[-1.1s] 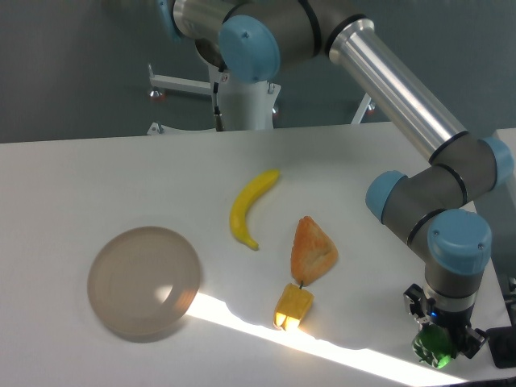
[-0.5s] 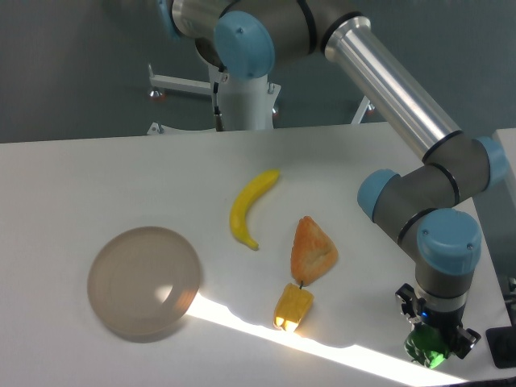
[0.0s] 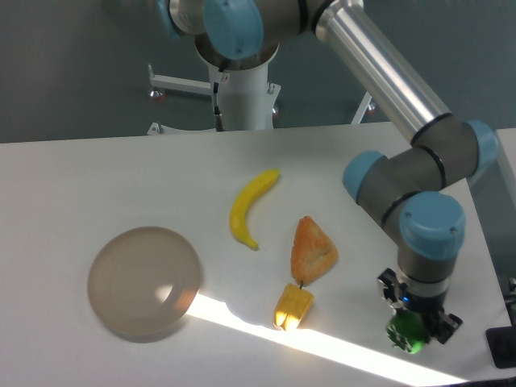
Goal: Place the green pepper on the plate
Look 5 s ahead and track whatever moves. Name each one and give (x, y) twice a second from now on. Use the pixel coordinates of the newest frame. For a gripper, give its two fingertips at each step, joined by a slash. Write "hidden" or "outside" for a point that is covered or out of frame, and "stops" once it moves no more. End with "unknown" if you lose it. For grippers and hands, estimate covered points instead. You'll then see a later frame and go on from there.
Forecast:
green pepper: (409, 331) (352, 297) (237, 290) (170, 284) (143, 279) (136, 273) (138, 273) stops
gripper: (428, 335)/(406, 318) (368, 301)/(346, 285) (248, 281)/(224, 270) (170, 286)/(147, 279) (155, 280)/(134, 271) (142, 279)/(124, 267) (144, 278)/(127, 265) (145, 277)/(129, 264) (150, 281)/(120, 257) (163, 278)/(129, 255) (260, 282)/(221, 259)

